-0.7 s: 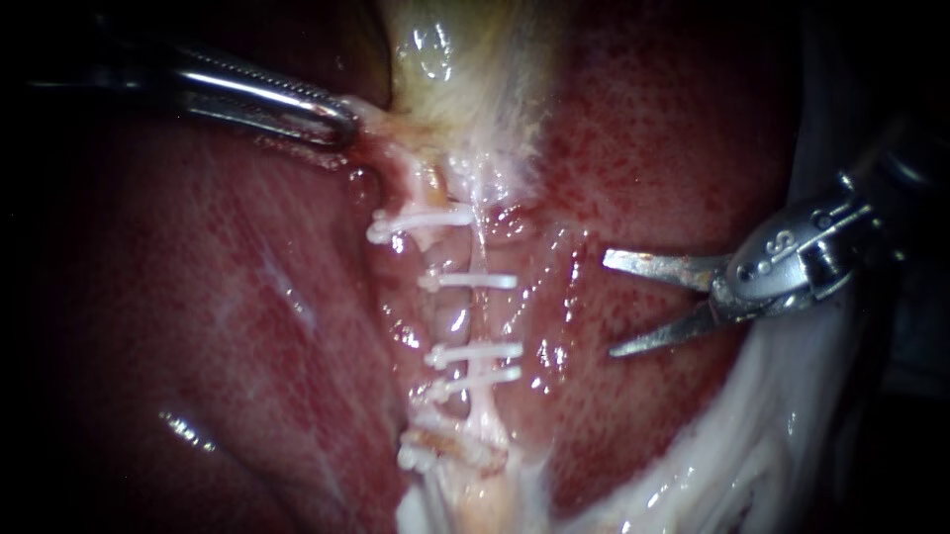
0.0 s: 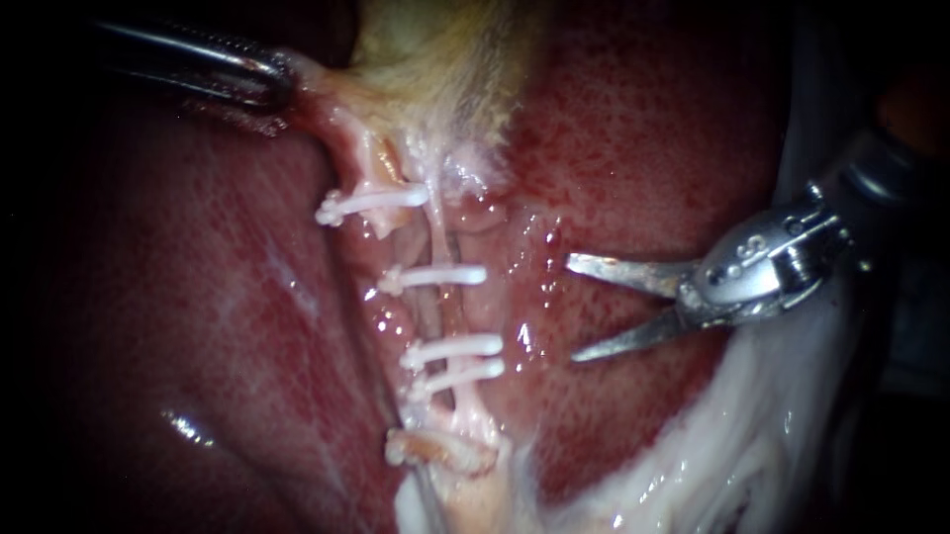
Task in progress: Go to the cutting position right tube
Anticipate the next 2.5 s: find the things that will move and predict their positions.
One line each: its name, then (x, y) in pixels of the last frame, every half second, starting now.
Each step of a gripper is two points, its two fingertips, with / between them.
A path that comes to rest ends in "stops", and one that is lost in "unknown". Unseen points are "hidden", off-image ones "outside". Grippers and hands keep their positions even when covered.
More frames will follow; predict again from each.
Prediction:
right gripper: (568, 263)/(572, 357) (530, 277)/(528, 362) (491, 292)/(484, 366) (440, 303)/(442, 368) (382, 308)/(393, 370) (349, 315)/(368, 383)

